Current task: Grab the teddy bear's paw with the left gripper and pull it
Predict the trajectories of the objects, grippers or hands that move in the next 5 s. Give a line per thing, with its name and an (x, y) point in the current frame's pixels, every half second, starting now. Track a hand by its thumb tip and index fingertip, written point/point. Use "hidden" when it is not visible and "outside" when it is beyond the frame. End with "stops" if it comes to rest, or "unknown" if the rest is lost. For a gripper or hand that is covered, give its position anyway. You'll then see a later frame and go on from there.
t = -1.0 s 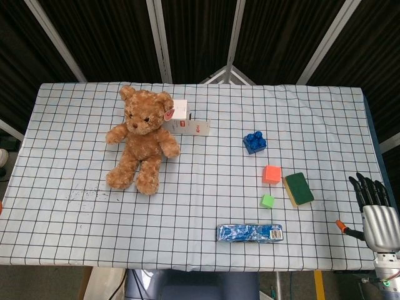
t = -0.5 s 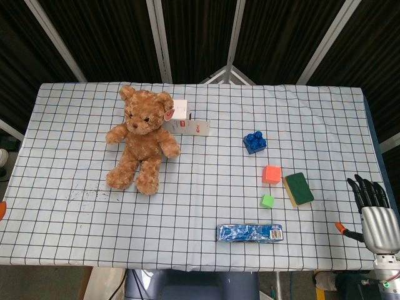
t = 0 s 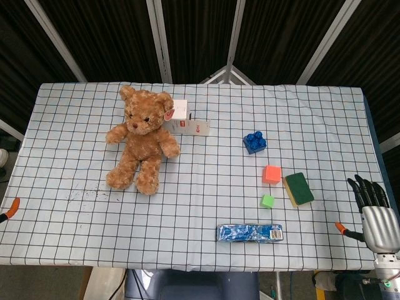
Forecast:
left robot hand: (17, 198)/(0, 171) (56, 172)/(47, 148) (65, 147)/(55, 127) (84, 146)/(73, 125) (101, 148)/(92, 129) (112, 143)/(106, 130) (116, 142)/(111, 129) (120, 144)/(114, 129) (119, 142)/(113, 129) (118, 138)/(112, 126) (123, 137)/(118, 123)
right robot hand: (336, 223)/(348, 179) (335, 222)/(347, 178) (333, 223)/(344, 179) (332, 223)/(342, 180) (332, 224)/(342, 180) (332, 224)/(342, 180) (331, 224)/(341, 181) stops

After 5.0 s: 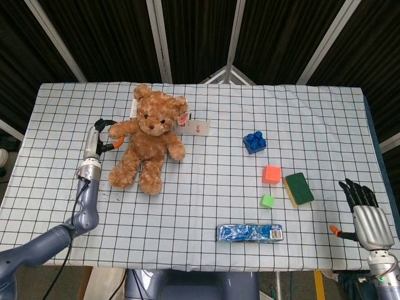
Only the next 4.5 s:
brown teddy bear: (149, 140) (143, 140) (147, 139) (138, 141) (144, 139) (141, 139) stops
left robot hand: (123, 137)/(118, 123) (114, 141)/(108, 129) (116, 135)/(111, 122) (110, 141)/(102, 130) (116, 138)/(109, 126) (111, 138)/(105, 125) (117, 141)/(110, 126) (113, 150)/(95, 122) (99, 163)/(88, 138) (101, 163)/(90, 139)

